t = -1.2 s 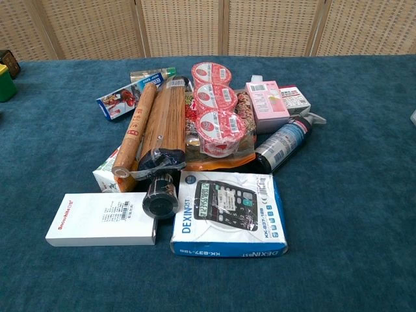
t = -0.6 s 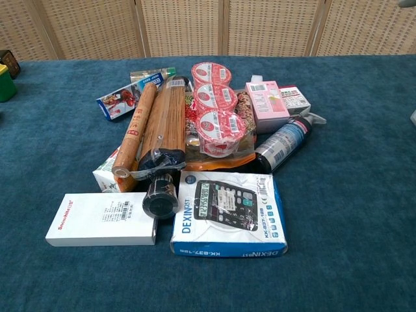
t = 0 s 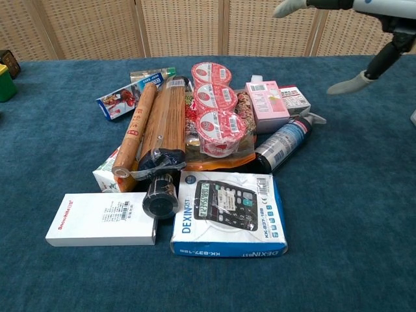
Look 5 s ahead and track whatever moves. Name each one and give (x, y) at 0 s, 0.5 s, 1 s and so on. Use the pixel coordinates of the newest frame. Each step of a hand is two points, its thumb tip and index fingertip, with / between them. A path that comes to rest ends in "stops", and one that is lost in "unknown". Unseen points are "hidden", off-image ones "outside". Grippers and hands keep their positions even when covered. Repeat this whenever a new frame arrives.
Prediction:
three-pack of red and white cups: (216, 109) (216, 109) (216, 109) (217, 108) (218, 108) (218, 108) (218, 108) (231, 102) (249, 79) (264, 33) (268, 2)
orange-edged grain snack bag: (219, 130) (219, 130) (219, 130) (219, 130) (219, 130) (219, 130) (219, 130) (224, 128) (228, 128) stops
pink carton: (267, 107) (267, 107) (267, 107) (267, 107) (267, 107) (267, 107) (267, 107) (272, 107) (276, 107) stops
five-fingered robot hand: (328, 92)/(274, 15) (270, 113)/(206, 48) (237, 130)/(166, 78) (243, 131)/(171, 87) (257, 128)/(183, 87) (252, 140)/(176, 107) (241, 150)/(166, 120) (248, 142)/(194, 118) (261, 119)/(222, 96) (271, 69)/(232, 41) (272, 28)/(234, 0)

